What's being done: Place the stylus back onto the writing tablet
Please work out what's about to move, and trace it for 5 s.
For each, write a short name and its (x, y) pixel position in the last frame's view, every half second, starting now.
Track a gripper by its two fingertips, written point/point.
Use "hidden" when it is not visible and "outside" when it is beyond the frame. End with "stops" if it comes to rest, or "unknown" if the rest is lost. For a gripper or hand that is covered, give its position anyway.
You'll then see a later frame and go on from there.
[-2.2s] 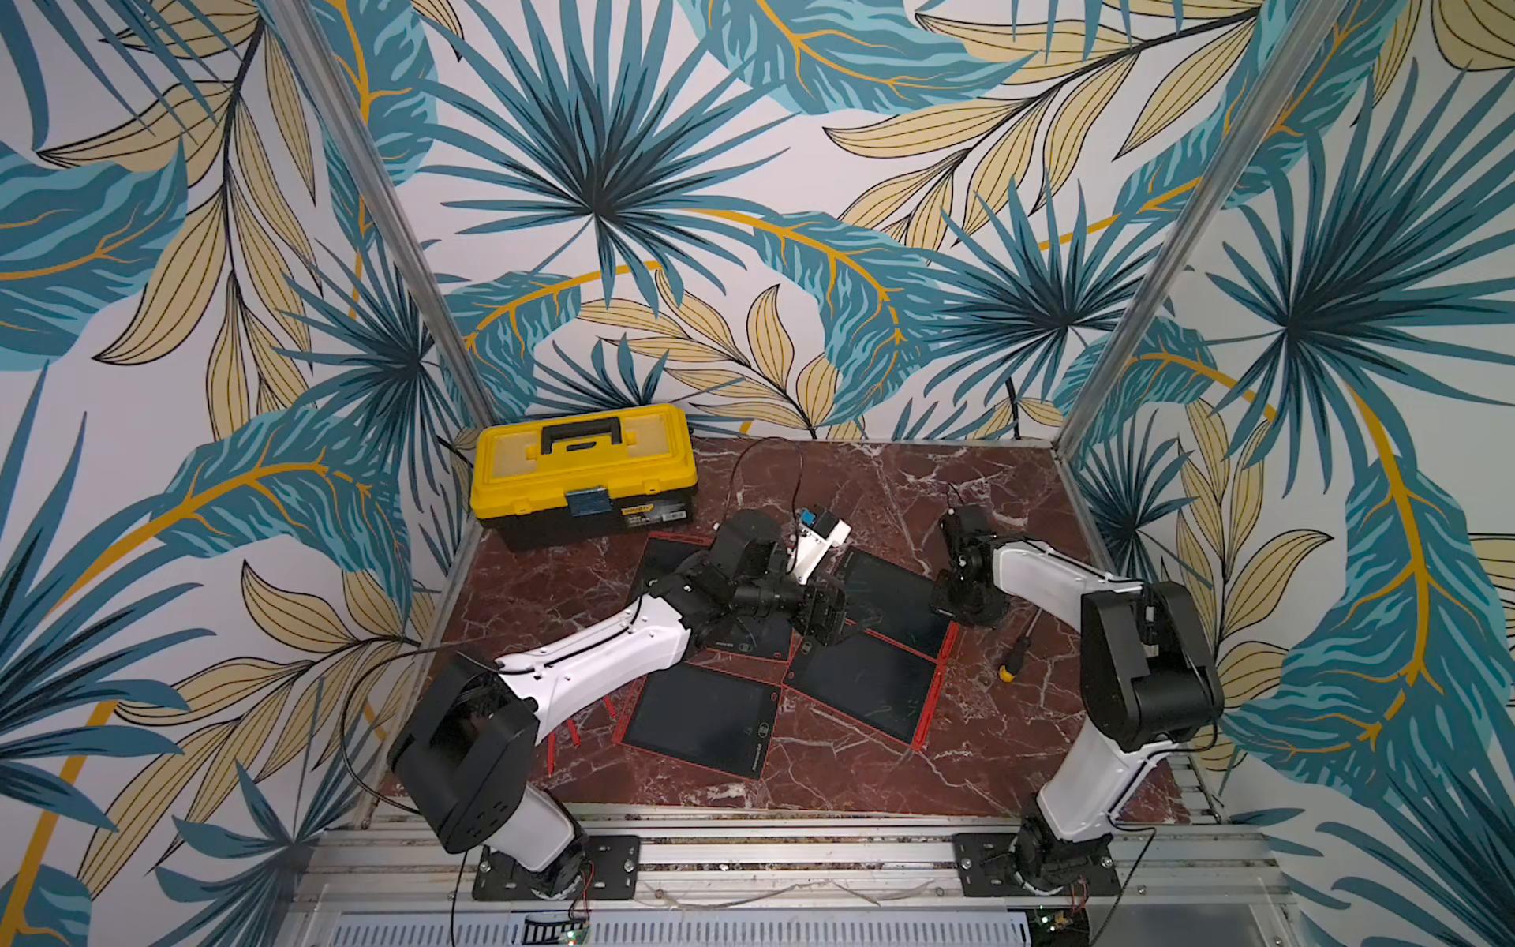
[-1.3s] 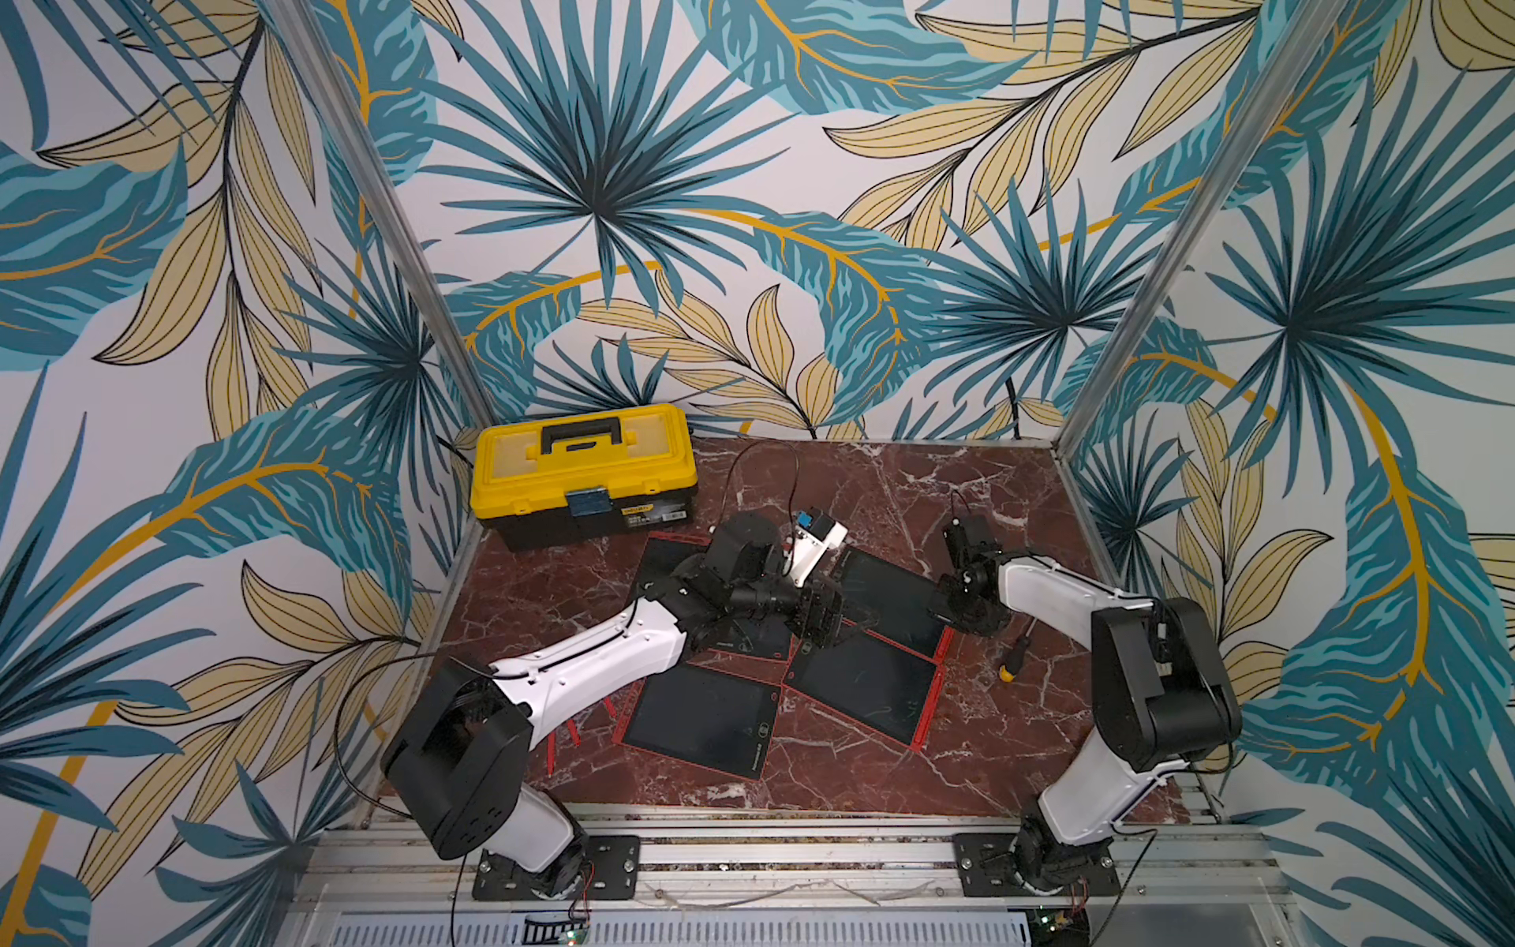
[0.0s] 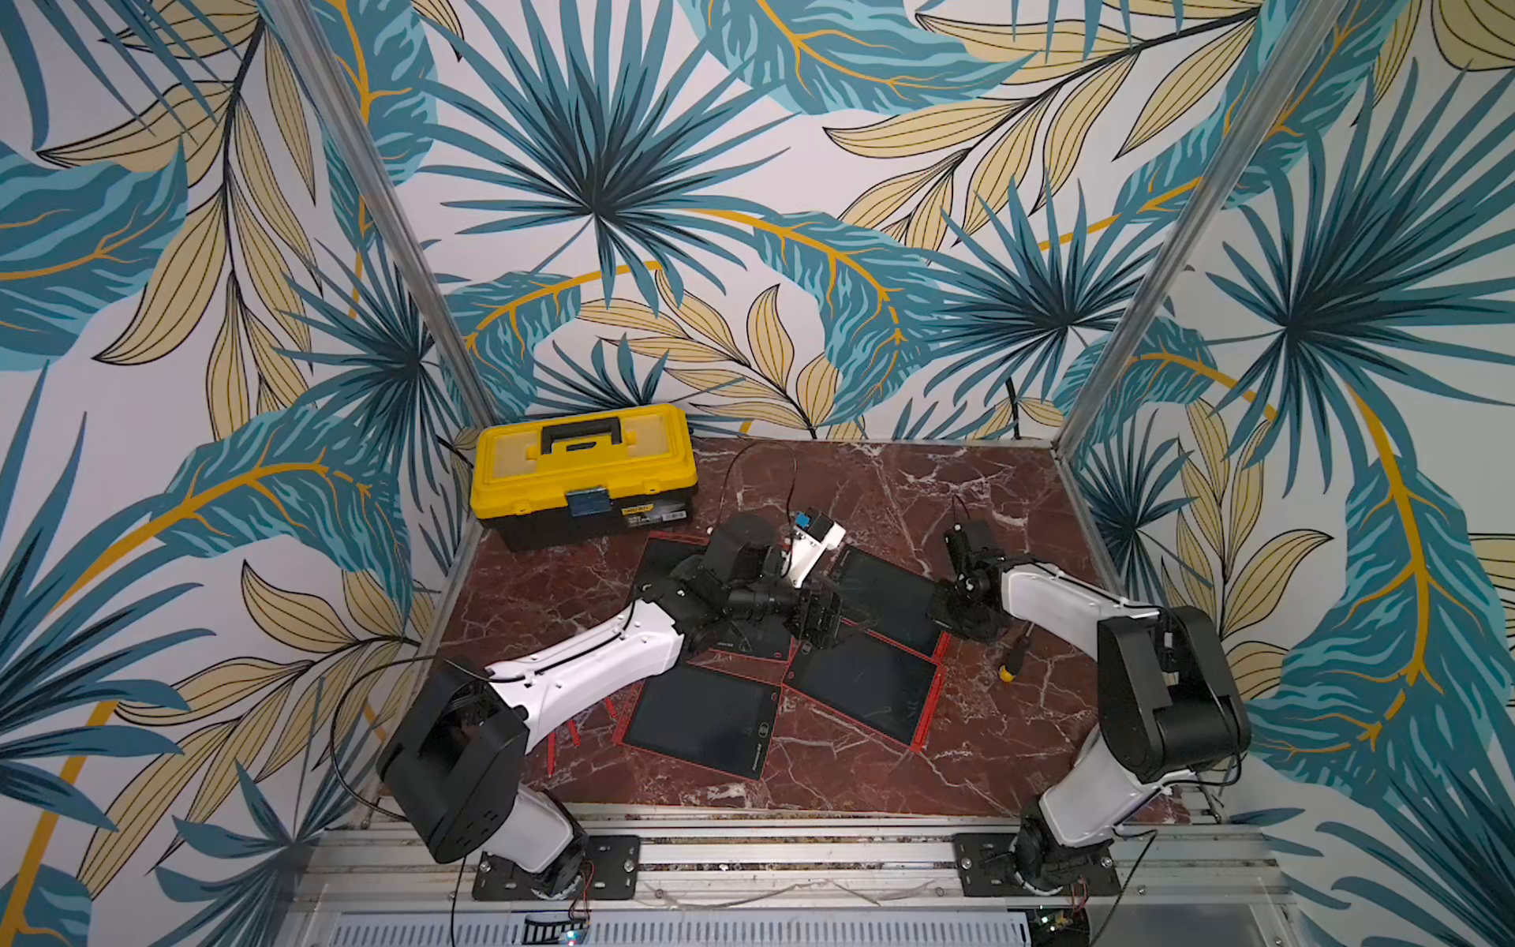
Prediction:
left gripper: (840, 611)/(831, 644) (840, 611)/(831, 644) (837, 613)/(827, 646) (836, 613)/(826, 646) (840, 616)/(830, 649) (845, 620)/(836, 653) (893, 620)/(882, 650) (921, 619)/(905, 645) (937, 621)/(918, 645) stops
right gripper: (928, 608)/(942, 627) (920, 607)/(935, 627) (913, 604)/(927, 625) (911, 604)/(926, 625) (926, 593)/(932, 616) (944, 580)/(940, 604) (966, 571)/(959, 599) (991, 579)/(985, 609) (1005, 586)/(1000, 616) stops

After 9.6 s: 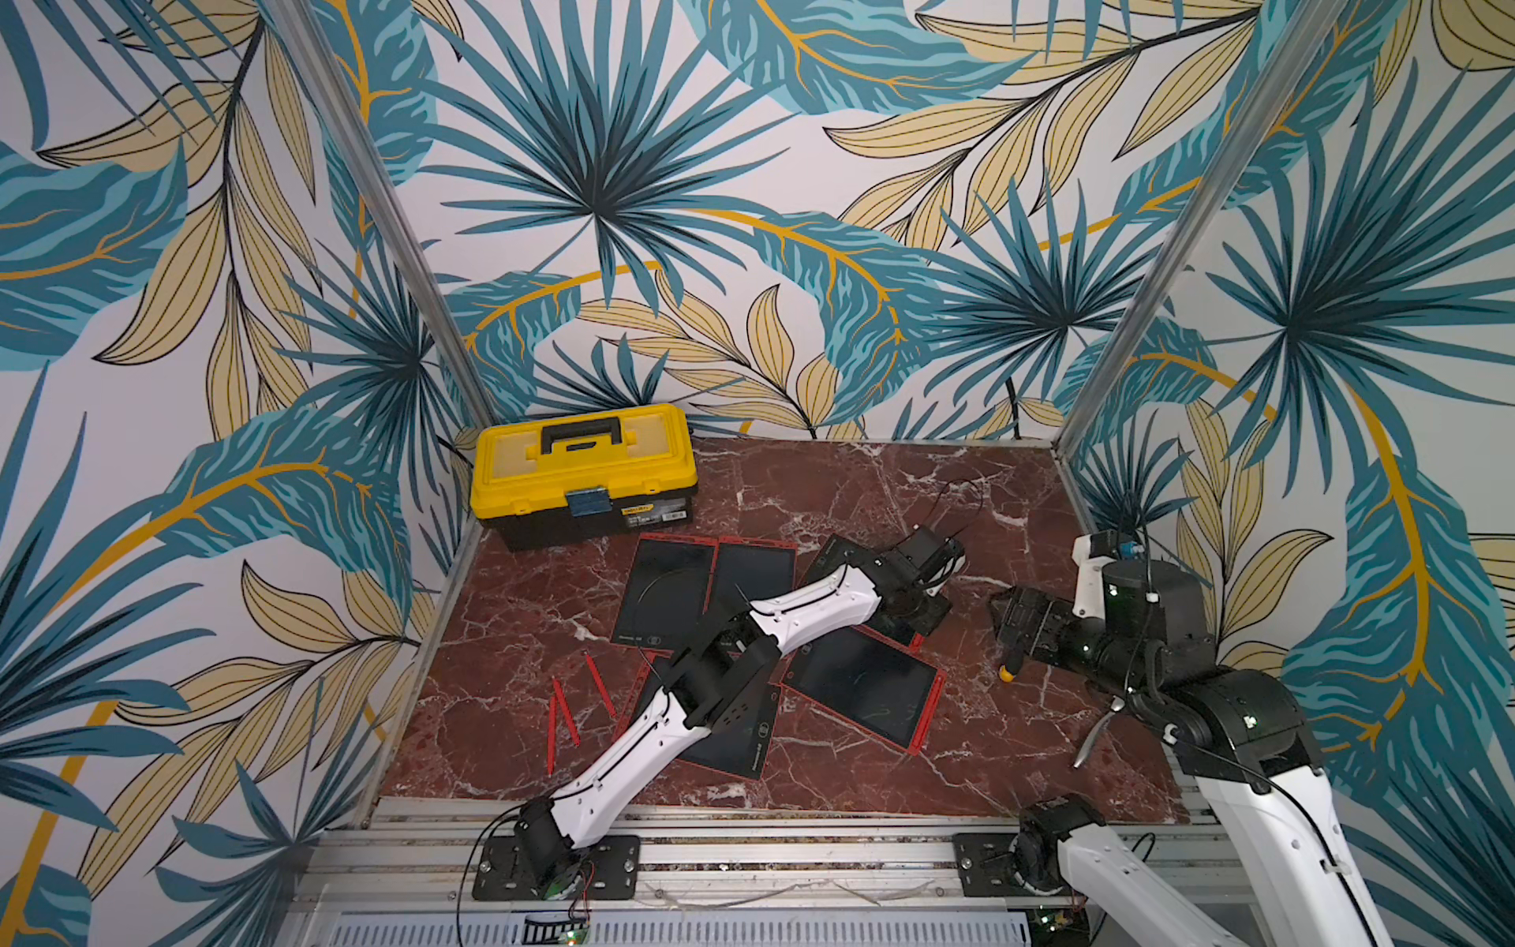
left gripper: (949, 606)/(930, 632) (952, 610)/(932, 635) (948, 610)/(927, 634) (902, 589)/(885, 615) (857, 568)/(842, 595) (803, 567)/(788, 594) (735, 607)/(711, 628) (666, 646)/(634, 662) (619, 673)/(581, 685) stops
right gripper: (994, 597)/(992, 630) (994, 597)/(992, 630) (991, 597)/(989, 630) (965, 597)/(965, 628) (940, 597)/(941, 626) (910, 600)/(912, 628) (868, 610)/(872, 636) (827, 621)/(832, 643) (800, 628)/(805, 649) stops

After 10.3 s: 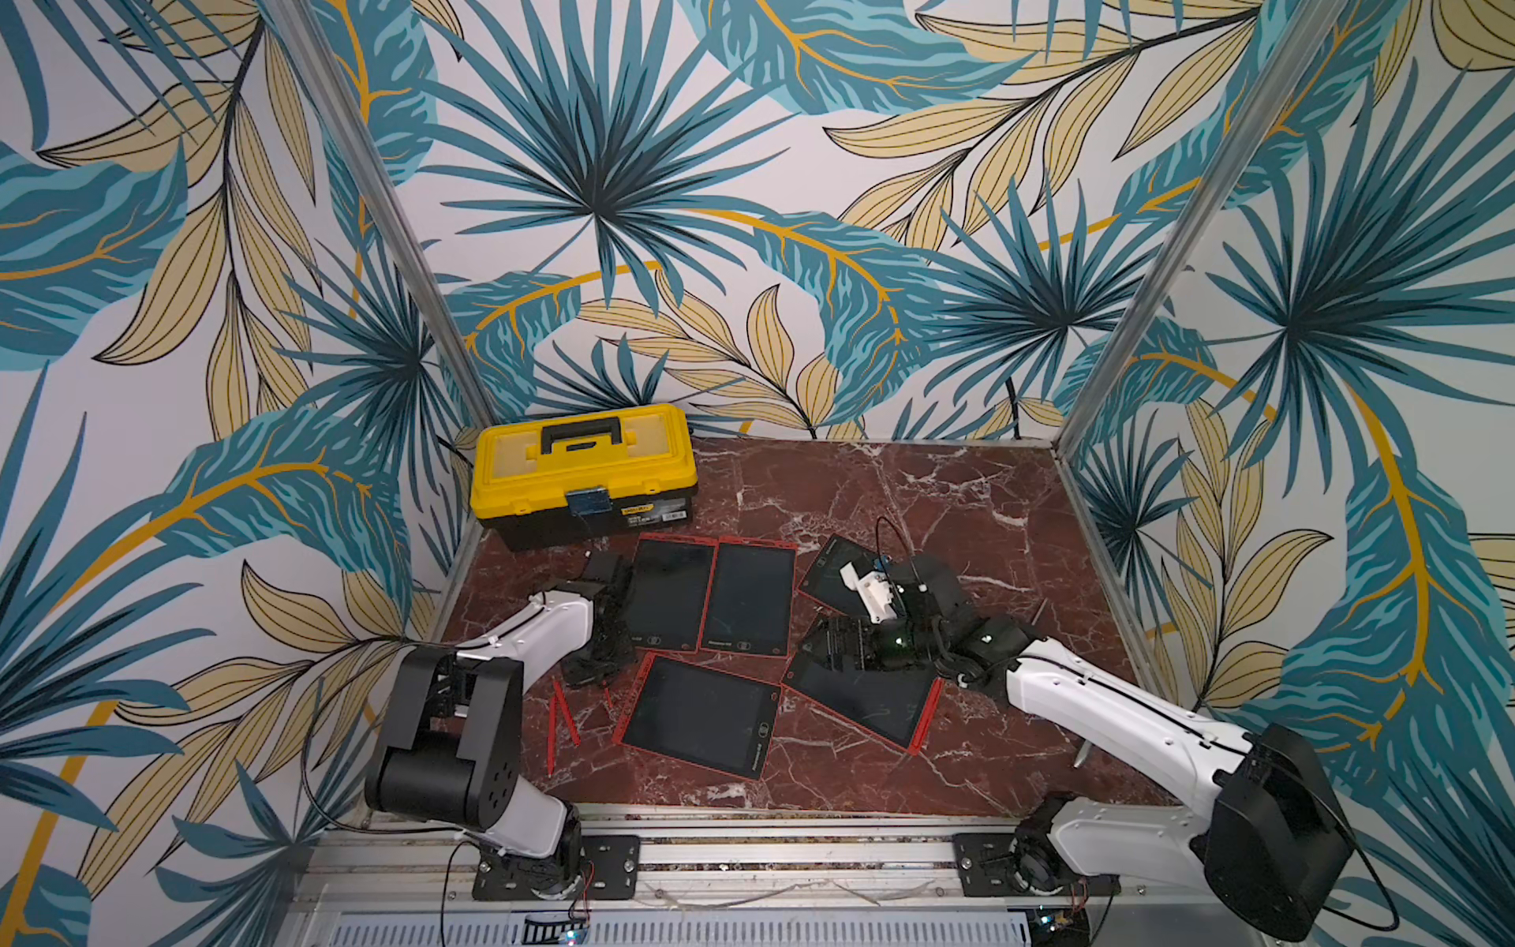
red stylus: (608, 689) (608, 689) (610, 689) (619, 690) (638, 694) stops
left gripper: (620, 672)/(582, 684) (620, 672)/(582, 684) (620, 674)/(584, 685) (627, 681)/(595, 691) (648, 686)/(611, 695) (653, 682)/(614, 691) (656, 677)/(615, 684) (654, 679)/(613, 688) (650, 679)/(610, 690) (637, 667)/(601, 675) (637, 665)/(602, 672)

